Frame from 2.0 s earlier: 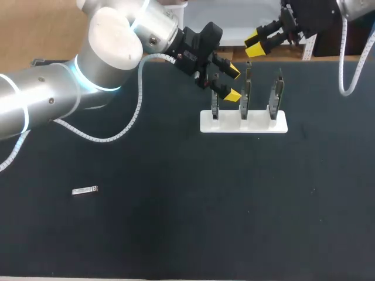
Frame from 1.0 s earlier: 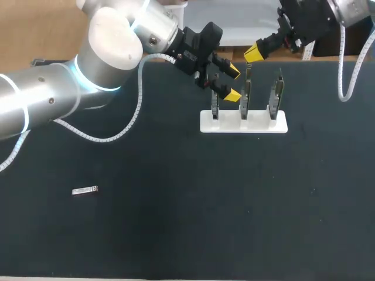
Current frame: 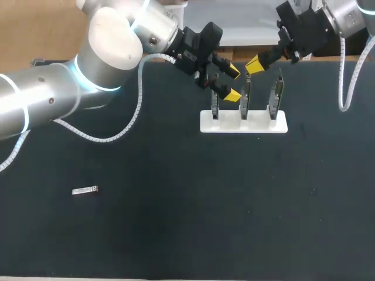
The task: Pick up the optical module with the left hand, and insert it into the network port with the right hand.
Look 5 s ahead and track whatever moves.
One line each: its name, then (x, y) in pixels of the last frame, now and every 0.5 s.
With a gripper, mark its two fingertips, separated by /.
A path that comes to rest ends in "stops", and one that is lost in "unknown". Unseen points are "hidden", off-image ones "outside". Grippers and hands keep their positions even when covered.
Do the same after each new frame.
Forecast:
robot's left gripper: (238, 76)/(238, 97) (238, 76)/(238, 97) (238, 76)/(238, 97) (238, 76)/(238, 97) (238, 76)/(238, 97) (238, 76)/(238, 97) (238, 76)/(238, 97) (238, 76)/(238, 97) (238, 76)/(238, 97) (233, 61)/(233, 84) (196, 43)/(195, 71)
robot's right gripper: (248, 69)/(248, 69) (248, 71)/(248, 71) (249, 60)/(249, 60) (274, 55)/(274, 55) (294, 62)/(294, 62) (294, 68)/(294, 68) (293, 70)/(293, 70) (295, 74)/(292, 67) (297, 80)/(289, 61) stops

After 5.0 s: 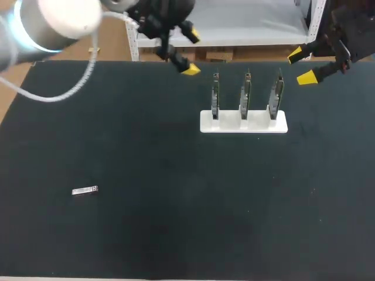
robot's left gripper: (196, 43)/(195, 71) (132, 74)/(134, 104) (98, 112)/(102, 143) (86, 132)/(85, 164) (80, 151)/(82, 183) (71, 165)/(73, 199) (75, 174)/(76, 207) (78, 176)/(76, 208) (80, 180)/(77, 211) (81, 182)/(79, 212) (79, 193)/(79, 200)

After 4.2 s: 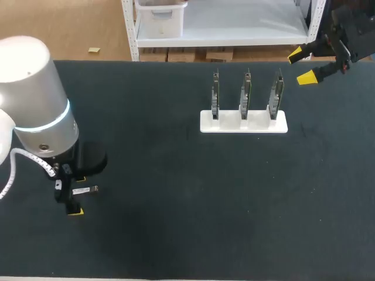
silver optical module: (85, 190) (89, 189) (92, 187) (100, 174) (123, 116) (154, 64) (205, 27) (252, 28) (269, 36) (281, 45) (285, 47)
robot's left gripper: (81, 181)/(78, 212) (80, 187)/(79, 207) (80, 195)/(79, 199) (93, 182)/(93, 186) (116, 124)/(117, 128) (153, 60)/(154, 63) (208, 26)/(208, 30) (256, 32)/(257, 36) (270, 43)/(271, 46) (283, 52)/(284, 55) (287, 53)/(288, 57)

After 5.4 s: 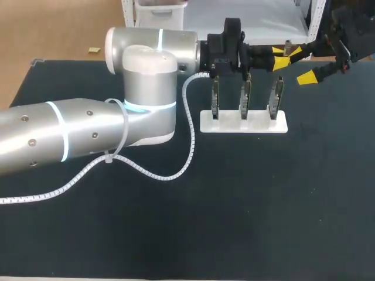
silver optical module: (286, 51) (287, 55) (286, 57) stops
robot's left gripper: (287, 57)/(287, 60) (288, 61)/(289, 64) (286, 64)/(287, 67) stops
robot's right gripper: (297, 80)/(289, 61) (297, 80)/(289, 61) (297, 80)/(289, 61) (297, 80)/(289, 61) (297, 80)/(289, 61) (297, 80)/(289, 61) (297, 80)/(289, 61) (297, 80)/(289, 61) (297, 80)/(289, 61) (298, 79)/(290, 60) (297, 61)/(289, 41)

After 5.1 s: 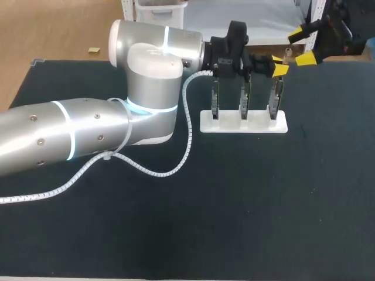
robot's left gripper: (285, 66)/(286, 69) (285, 66)/(286, 69) (285, 66)/(286, 69) (285, 66)/(286, 69) (285, 66)/(286, 69) (286, 66)/(287, 69) (283, 60)/(288, 75) (279, 59)/(286, 81) (275, 61)/(280, 84) (272, 69)/(277, 92) (270, 74)/(275, 97)
robot's right gripper: (296, 61)/(288, 41) (289, 61)/(281, 41) (290, 63)/(281, 43) (290, 65)/(281, 45) (288, 58)/(284, 49) (286, 56)/(285, 53) stops

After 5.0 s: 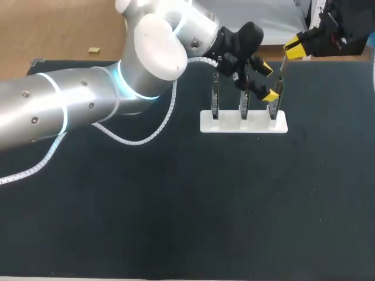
silver optical module: (285, 60) (285, 60) (285, 60) (285, 60) (285, 61) (285, 64) (284, 66) stops
robot's right gripper: (287, 54)/(285, 51) (287, 54)/(285, 51) (287, 53)/(286, 50) (287, 53)/(286, 50) (287, 55)/(285, 52) (285, 59)/(284, 56) (285, 60)/(284, 57) (284, 62)/(283, 59) stops

